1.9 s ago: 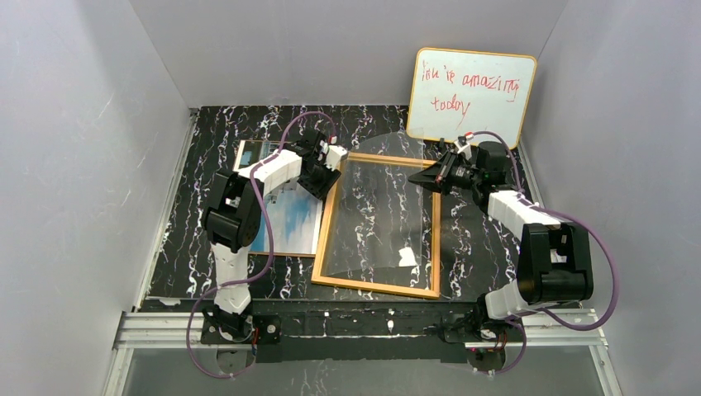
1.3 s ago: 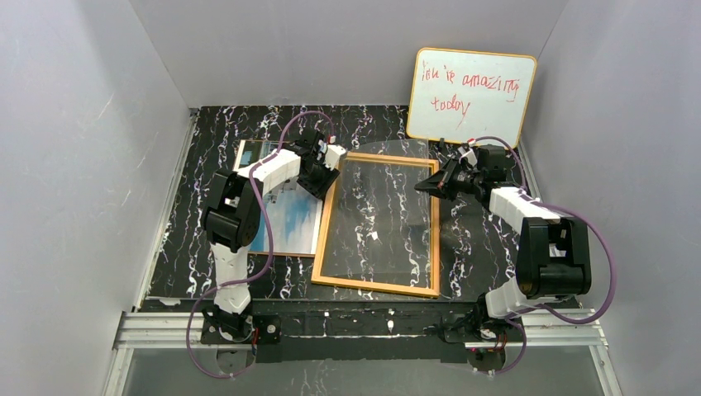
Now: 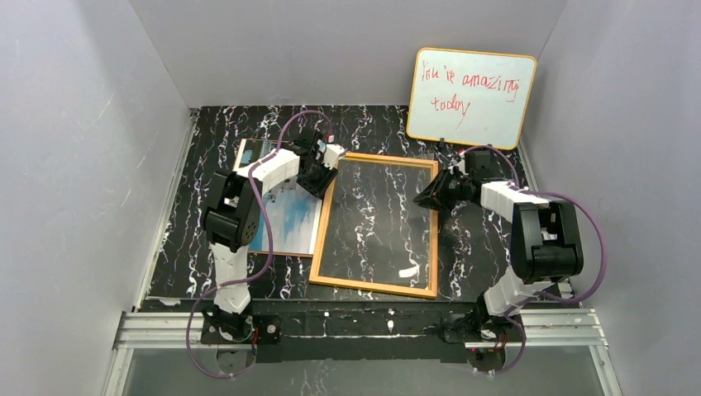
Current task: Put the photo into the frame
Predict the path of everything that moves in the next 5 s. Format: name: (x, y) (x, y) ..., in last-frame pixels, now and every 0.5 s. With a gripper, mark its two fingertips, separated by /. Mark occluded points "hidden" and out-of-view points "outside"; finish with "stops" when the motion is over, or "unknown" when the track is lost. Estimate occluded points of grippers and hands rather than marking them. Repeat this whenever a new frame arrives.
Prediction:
robot's right gripper: (414, 199)/(418, 203) (403, 195)/(426, 206) (403, 205)/(430, 213) (408, 206)/(436, 212) (410, 204)/(440, 206) (419, 214)/(442, 218) (421, 216)/(437, 220) (423, 216)/(434, 219) (407, 211)/(418, 215) (415, 181)/(434, 192) (424, 168)/(443, 177)

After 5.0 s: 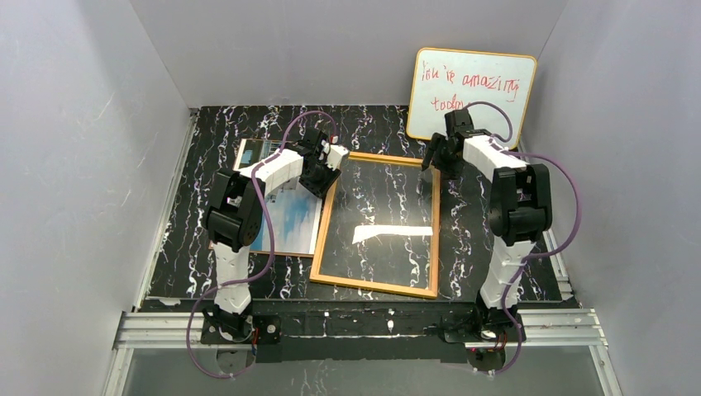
robot's right gripper: (424, 168)/(443, 177) (427, 168)/(444, 176) (425, 165)/(441, 173) (422, 166)/(436, 174) (411, 167)/(423, 177) (418, 158)/(432, 167) (425, 170)/(436, 175) (423, 170)/(435, 175) (426, 173)/(453, 186) (425, 211)/(451, 225) (417, 207)/(438, 226)

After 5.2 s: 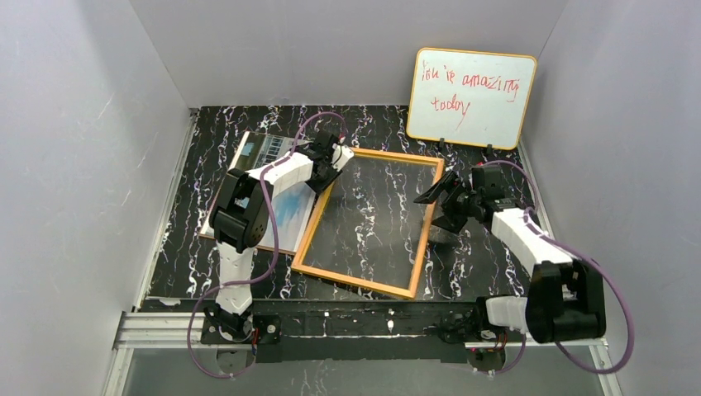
wooden picture frame: (373, 218) (354, 199) (361, 201) (369, 203) (368, 203) (364, 203) (359, 197) (354, 191) (353, 191) (356, 192) (369, 195)
clear plastic sheet: (373, 218) (354, 199) (360, 200) (367, 201) (365, 201) (362, 200) (356, 194) (350, 186) (347, 183) (345, 177) (346, 166)
photo of building and blue sky: (268, 191) (259, 186) stops
robot's left gripper: (317, 188)/(322, 192) (310, 184)/(315, 189) (335, 196)/(340, 201) (321, 149)/(343, 161) (379, 157)/(398, 179) (372, 177)/(396, 201) (370, 177)/(390, 197) (357, 170)/(368, 183) (346, 173)/(354, 183) (341, 181)/(341, 181) (332, 164)/(332, 164)
robot's right gripper: (414, 199)/(430, 220) (404, 171)/(404, 188) (391, 159)/(391, 175) (389, 157)/(390, 173) (387, 149)/(388, 166) (383, 150)/(385, 167) (381, 150)/(384, 166) (381, 151)/(384, 167) (381, 151)/(384, 167) (382, 152)/(386, 169) (396, 173)/(400, 182)

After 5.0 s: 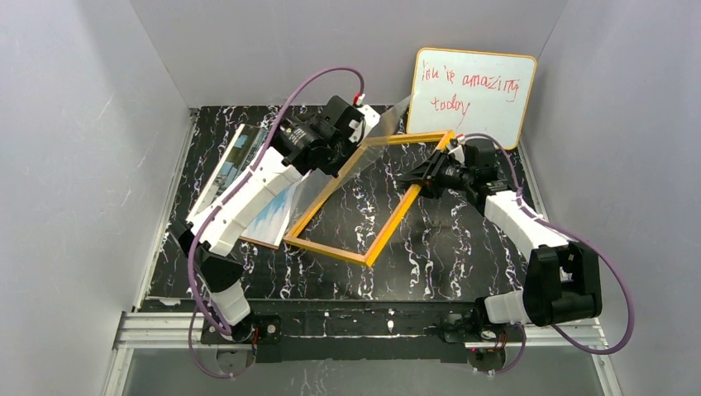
wooden picture frame: (370, 195) (372, 206) (373, 209) (365, 217) (358, 223) (360, 224) (363, 224) (363, 224) (363, 219) stops
clear plastic sheet: (346, 165) (354, 147) (326, 118) (328, 119) (332, 121) (324, 118) (316, 121) (319, 131) (330, 155) (345, 170) (357, 197)
robot's left gripper: (333, 162)/(333, 162) (337, 145)/(337, 145) (305, 130)/(305, 130) (304, 128)/(304, 128) (309, 132)/(309, 132) (304, 125)/(304, 125) (301, 126)/(301, 126) (304, 133)/(304, 133) (316, 159)/(316, 159) (335, 176)/(335, 177) (356, 215)/(356, 215)
robot's right gripper: (398, 177)/(401, 184) (408, 198)/(413, 203) (415, 209)/(422, 212) (408, 212)/(414, 213) (398, 208)/(416, 213) (414, 203)/(426, 208) (381, 180)/(390, 183) (372, 167)/(377, 169) (375, 157)/(381, 161) (373, 161)/(391, 176) (391, 190)/(401, 212)

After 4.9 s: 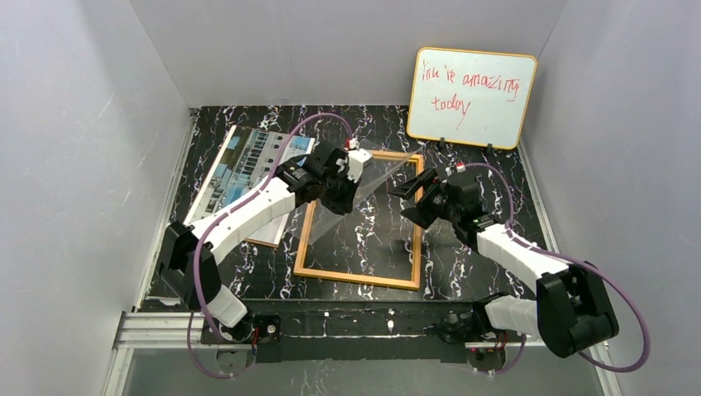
clear plastic sheet: (357, 195) (353, 210) (356, 213) (357, 214) (359, 214) (361, 214) stops
robot's left gripper: (353, 211)/(353, 211) (370, 235)/(370, 235) (375, 243)/(377, 244) (376, 237)/(394, 254) (290, 176)/(312, 190) (282, 190)/(301, 206) (280, 191)/(299, 207) (281, 190)/(301, 204) (282, 188)/(303, 201) stops
robot's right gripper: (391, 188)/(402, 210) (391, 192)/(400, 216) (394, 202)/(403, 219) (401, 216)/(406, 226) (401, 215)/(401, 215) (391, 202)/(391, 202) (393, 199)/(393, 199) (404, 191)/(404, 191) stops

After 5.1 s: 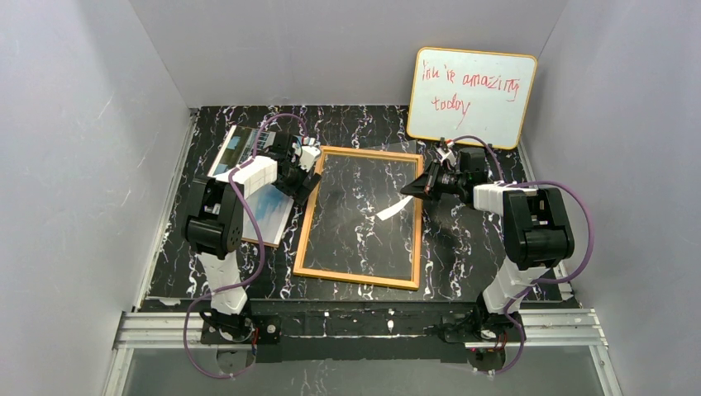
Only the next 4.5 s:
robot's right gripper: (402, 190)/(402, 190) (403, 189)/(403, 189) (403, 192)/(403, 192) (401, 190)/(401, 190) (400, 190)/(400, 190) (399, 192)/(400, 194) (392, 195)/(405, 203) (393, 193)/(418, 201) (397, 186)/(424, 193) (403, 170)/(429, 180)

